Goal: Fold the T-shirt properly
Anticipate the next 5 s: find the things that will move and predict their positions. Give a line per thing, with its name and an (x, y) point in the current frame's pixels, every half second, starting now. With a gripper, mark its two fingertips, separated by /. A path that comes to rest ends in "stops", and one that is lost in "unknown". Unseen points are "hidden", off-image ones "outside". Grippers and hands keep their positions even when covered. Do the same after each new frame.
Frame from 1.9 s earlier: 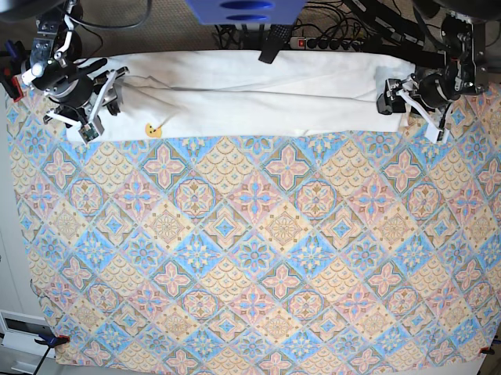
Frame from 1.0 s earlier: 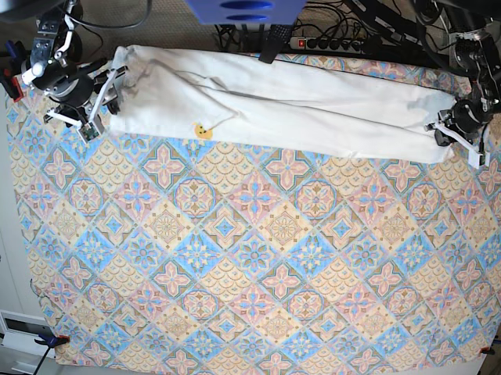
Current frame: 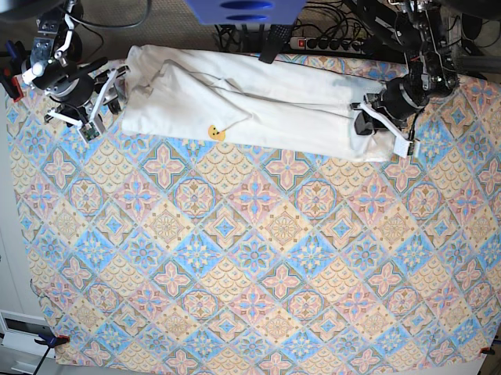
white T-shirt: (254, 103) (253, 103) (252, 103) (250, 103) (239, 97) (239, 97) (239, 97) (239, 97) (239, 97) (238, 98) (232, 104)
robot's left gripper: (361, 128)/(358, 128) (342, 125)/(336, 125) (385, 134)/(368, 133) (325, 120)/(307, 116) (319, 111)/(300, 102) (364, 111)/(346, 109) (365, 112)/(347, 111) (365, 112)/(347, 111) (365, 113)/(347, 111) (365, 113)/(348, 111) (367, 123)/(349, 120)
robot's right gripper: (114, 102)/(99, 110) (114, 103)/(99, 111) (114, 102)/(98, 110) (114, 101)/(99, 109) (114, 101)/(98, 109) (112, 97)/(97, 105) (120, 85)/(103, 92) (143, 75)/(115, 83) (149, 77)/(124, 80) (149, 71)/(145, 71) (125, 92)/(123, 92)

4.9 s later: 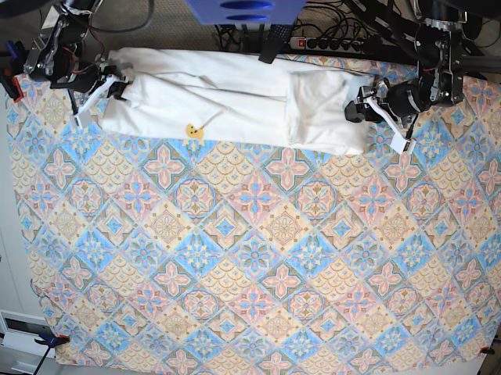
white T-shirt: (233, 101) (225, 116) (210, 123) (216, 126) (239, 123) (246, 121) stops
robot's left gripper: (365, 115)/(347, 113) (359, 141)/(341, 137) (381, 127)/(363, 125) (379, 127)/(362, 125) (379, 120)/(361, 118) (369, 117)/(350, 113) (368, 116)/(349, 113) (370, 113)/(352, 111) (369, 117)/(351, 115) (324, 104)/(305, 94) (308, 96)/(289, 86)
robot's right gripper: (130, 84)/(128, 84) (118, 122)/(116, 121) (81, 144)/(79, 144) (144, 136)/(141, 137) (231, 121)/(229, 123) (248, 116)/(247, 120) (241, 124)/(234, 142) (204, 148)/(195, 166) (202, 135)/(196, 145) (201, 146)/(197, 156) (201, 150)/(197, 160)

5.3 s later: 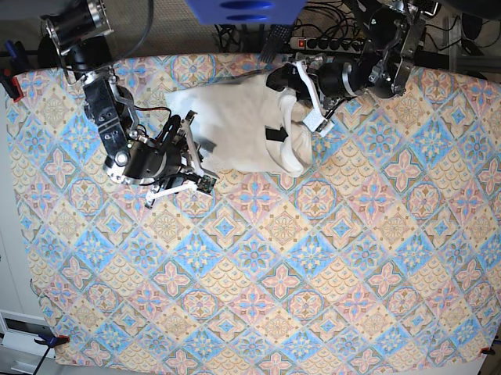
white T-shirt: (245, 123) (243, 123) (248, 112) (248, 112) (247, 112) (247, 112) (243, 113) (243, 115) (244, 121) (248, 130) (244, 136)
robot's left gripper: (287, 89)/(272, 79) (279, 80)/(277, 78) (301, 63)/(299, 62) (311, 78)/(293, 67) (321, 63)/(319, 61) (284, 57)/(283, 56) (269, 53)/(269, 52) (291, 76)/(290, 76) (302, 104)/(301, 104) (305, 152)/(304, 151) (255, 180)/(254, 179)
robot's right gripper: (187, 155)/(182, 165) (183, 154)/(177, 164) (183, 153)/(177, 163) (197, 135)/(192, 145) (232, 149)/(230, 157) (249, 147)/(248, 152) (229, 161)/(228, 166) (210, 184)/(208, 189) (191, 163)/(189, 168) (163, 140)/(161, 145) (149, 132)/(146, 137)

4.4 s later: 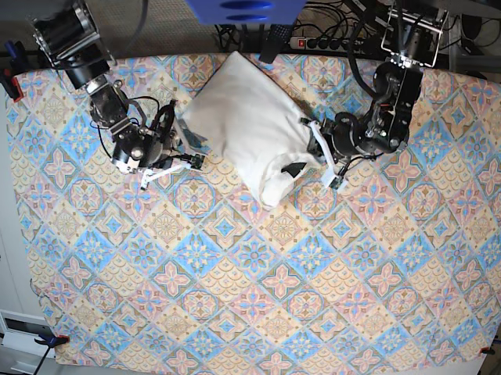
white T-shirt: (249, 129) (245, 135) (241, 141) (240, 143) (240, 143) (240, 143) (204, 154) (168, 165) (138, 176) (134, 179) (133, 179)
robot's left gripper: (312, 143)/(311, 142) (263, 175)/(262, 175) (295, 198)/(294, 197) (374, 141)/(373, 141) stops
robot's right gripper: (166, 141)/(164, 146) (148, 134)/(145, 139) (187, 117)/(185, 122) (250, 126)/(250, 128) (257, 121)/(256, 122) (253, 123)/(253, 124) (219, 126)/(219, 127) (179, 143)/(178, 144) (141, 158)/(140, 158) (145, 158)/(144, 158) (152, 178)/(151, 178)

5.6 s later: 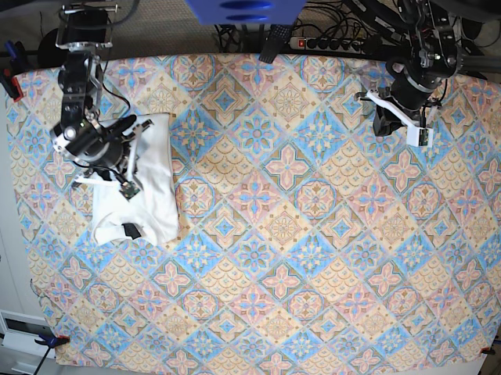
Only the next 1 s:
robot's left gripper: (376, 127)/(375, 127) (404, 74)/(403, 74) outside
robot's right gripper: (123, 163)/(123, 163) (64, 82)/(64, 82) outside

